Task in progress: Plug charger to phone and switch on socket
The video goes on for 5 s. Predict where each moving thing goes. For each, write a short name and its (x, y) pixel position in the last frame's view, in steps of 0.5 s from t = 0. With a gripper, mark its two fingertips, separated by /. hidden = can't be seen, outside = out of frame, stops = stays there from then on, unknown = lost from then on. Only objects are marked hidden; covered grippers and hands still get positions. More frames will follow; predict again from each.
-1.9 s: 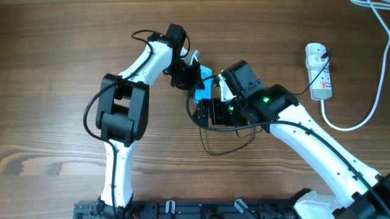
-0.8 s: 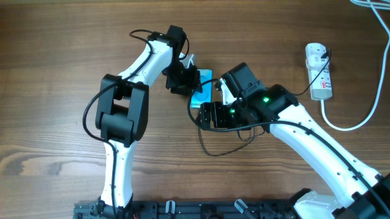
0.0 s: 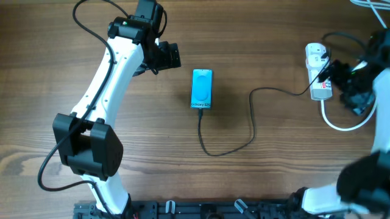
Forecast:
robot's right gripper: (321, 81)/(346, 104) (347, 54)/(372, 75) (342, 67)/(366, 86) (330, 71)/(353, 88) (330, 69)/(353, 86) (329, 69)/(351, 87) (328, 70)/(349, 88) (320, 77)/(340, 95) (345, 77)/(371, 102) (321, 101)/(356, 123) (315, 137)/(349, 158)

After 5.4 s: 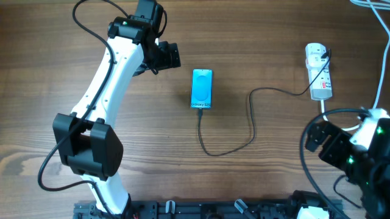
robot's left gripper: (145, 70)/(175, 64) (145, 70)/(175, 64) (145, 70)/(175, 64) (145, 70)/(175, 64) (145, 70)/(175, 64) (145, 70)/(175, 64) (145, 70)/(175, 64) (145, 70)/(175, 64) (146, 59)/(179, 55) (115, 103)/(146, 95) (111, 110)/(140, 105)
robot's right gripper: (310, 126)/(344, 143) (275, 121)/(307, 114) (262, 124)/(293, 111) (270, 116)/(301, 109) (274, 115)/(308, 109) stops

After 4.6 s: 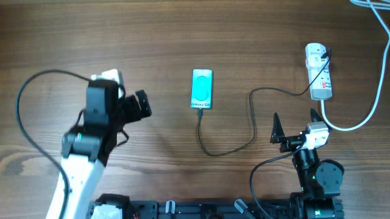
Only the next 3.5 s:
robot's left gripper: (114, 104)/(145, 96) (112, 112)/(141, 109) (109, 115)/(140, 115) (109, 114)/(141, 117) (97, 118)/(130, 115) stops

